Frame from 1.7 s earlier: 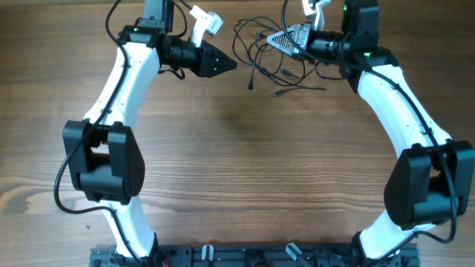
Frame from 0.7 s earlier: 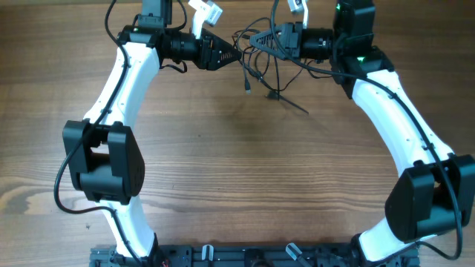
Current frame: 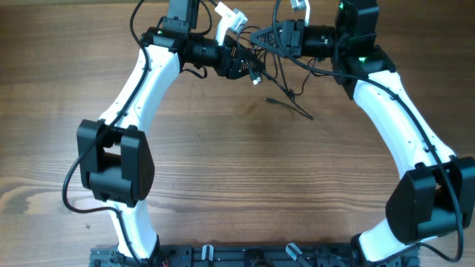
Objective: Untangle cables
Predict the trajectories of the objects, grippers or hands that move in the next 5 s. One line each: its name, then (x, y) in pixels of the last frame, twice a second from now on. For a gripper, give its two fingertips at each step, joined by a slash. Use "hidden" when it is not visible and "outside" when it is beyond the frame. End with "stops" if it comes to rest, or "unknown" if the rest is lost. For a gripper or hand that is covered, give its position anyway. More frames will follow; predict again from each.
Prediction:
thick black cable: (267, 64) (265, 58) (265, 52) (266, 50) (266, 49) (267, 48) stops
long thin black cable: (276, 65) (276, 60) (281, 57) (282, 56) (281, 55) (285, 55) stops
short thin black cable: (272, 59) (271, 56) (274, 53) (275, 52) (274, 51) (277, 50) (280, 49) (281, 49) stops
robot's left gripper: (255, 57)/(263, 66) (251, 59)/(254, 61) (233, 55)/(233, 55) (217, 52)/(229, 56) (231, 51)/(239, 56) (243, 60)/(252, 66) (221, 56)/(232, 64) (227, 68)/(234, 82) (236, 45)/(239, 60) (257, 51)/(259, 68) (258, 57)/(259, 58)
robot's right gripper: (252, 38)/(252, 38) (252, 37)/(252, 37) (267, 29)/(267, 29) (267, 30)/(267, 30) (266, 27)/(267, 27) (266, 26)/(266, 26) (274, 23)/(274, 23) (274, 21)/(274, 21) stops

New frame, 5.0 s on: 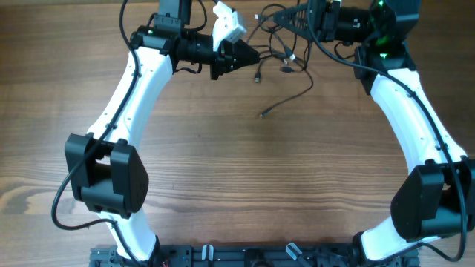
thick black cable: (267, 45) (248, 45) (222, 46) (193, 50) (177, 52) (173, 51) (172, 50) (176, 49) stops
long thin black cable: (288, 55) (283, 53) (278, 56) (273, 71) (276, 84) (266, 99) (258, 104) (251, 104) (246, 104) stops
short thin black cable: (282, 46) (272, 50) (257, 55) (237, 63) (225, 69) (217, 69) (215, 68) (208, 70) (203, 71) stops
robot's left gripper: (258, 57)/(259, 58) (227, 37)/(227, 37) (165, 38)/(165, 38) (124, 31)/(124, 31) (111, 23)/(111, 23) (107, 23)/(108, 23) (111, 23)/(111, 23) (116, 19)/(116, 19) (141, 18)/(141, 18) (138, 17)/(138, 17) (137, 15)/(138, 15)
robot's right gripper: (275, 19)/(275, 19) (277, 18)/(277, 18) (298, 32)/(298, 33) (313, 60)/(313, 60) (339, 77)/(339, 77) (323, 70)/(347, 84) (246, 78)/(273, 81) (218, 93)/(242, 95) (202, 91)/(225, 93) (193, 98)/(211, 98) (191, 108)/(203, 107)

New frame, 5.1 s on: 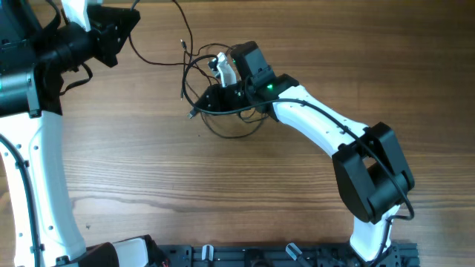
thick black cable: (175, 46) (180, 47) (200, 48) (235, 60) (252, 62) (262, 65) (267, 67) (267, 66) (267, 65) (251, 63) (245, 57)
long thin black cable: (246, 104) (248, 104) (252, 101) (258, 107) stops
short thin black cable: (203, 70) (211, 58) (256, 36) (295, 37) (321, 31) (314, 38) (316, 42) (316, 42) (312, 42) (301, 37) (299, 42)
robot's left gripper: (137, 15)/(138, 15) (132, 14)/(133, 14) (138, 17)/(139, 17) (154, 24)/(169, 28) (168, 27)/(199, 38) (221, 40)/(245, 59) (246, 56)/(264, 77) (268, 62)/(283, 84) (276, 79)/(276, 80) (237, 69)/(238, 69) (212, 58)/(212, 58)
robot's right gripper: (197, 107)/(200, 107) (223, 67)/(223, 67) (290, 15)/(290, 15) outside outside outside outside outside outside outside outside

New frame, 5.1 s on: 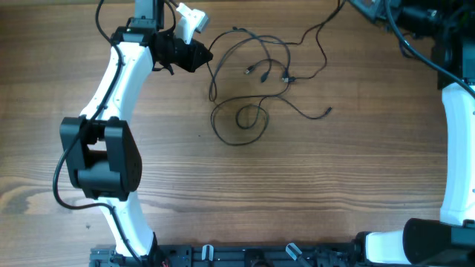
thick black cable: (243, 56) (239, 53) (221, 49) (217, 65) (212, 80) (211, 87) stops
short thin black cable: (298, 43) (304, 67) (298, 70) (298, 77) (297, 83) (297, 85) (290, 76) (289, 62) (295, 65) stops
robot's left gripper: (211, 56)/(212, 56) (207, 48)/(207, 48) (166, 30)/(167, 30) (98, 17)/(99, 17) (96, 16)/(98, 16) (112, 15)/(117, 16) (137, 18)/(143, 20) (146, 21)/(152, 22) stops
robot's right gripper: outside (327, 34)/(327, 34) (349, 50)/(350, 50) (345, 65)/(346, 65) (349, 76)/(349, 76) (346, 77)/(346, 77) (323, 47)/(323, 48) (323, 23)/(325, 24) (312, 37)/(341, 45) (306, 55)/(332, 63) (315, 60)/(335, 74)

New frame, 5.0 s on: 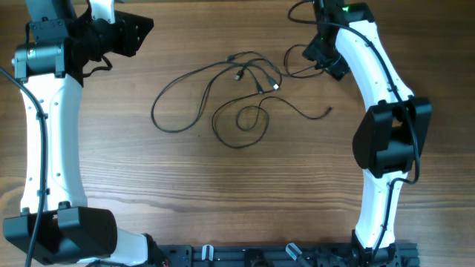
short thin black cable: (295, 65) (294, 65) (287, 63) (276, 59) (264, 56) (258, 52) (276, 56) (300, 61) (327, 74) (337, 93) (322, 96)
robot's left gripper: (147, 22)/(153, 23) (147, 22)/(153, 23) (148, 21)/(154, 23) (148, 21)/(154, 23) (148, 21)/(154, 23) (148, 21)/(154, 23) (148, 22)/(155, 23) (152, 25)/(159, 27) (163, 29)/(169, 31) stops
robot's right gripper: (315, 60)/(335, 74) (316, 68)/(333, 83) (307, 59)/(324, 74) (308, 65)/(320, 76) (297, 58)/(297, 58) (280, 41)/(280, 42) (300, 18)/(300, 18) (331, 26)/(331, 26) (369, 25)/(370, 25) (369, 48)/(369, 48) (342, 55)/(343, 55)

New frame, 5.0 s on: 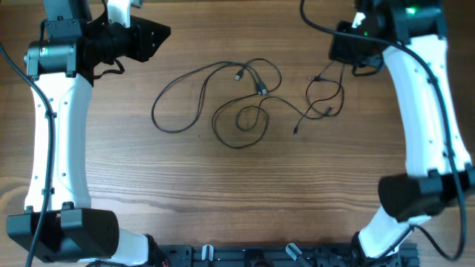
short thin black cable: (322, 96) (315, 105) (307, 113) (300, 122) (298, 124) (297, 126) (297, 126) (297, 126) (298, 124) (297, 116) (295, 106)
robot's right gripper: (342, 55)/(343, 55) (328, 70)/(328, 70) (325, 89)/(325, 89) (312, 108)/(313, 108) (302, 109)/(314, 110) (297, 115)/(315, 116) (293, 110)/(313, 111) (297, 111)/(306, 111) (299, 109)/(299, 109) (298, 101)/(298, 101) (303, 48)/(304, 48)

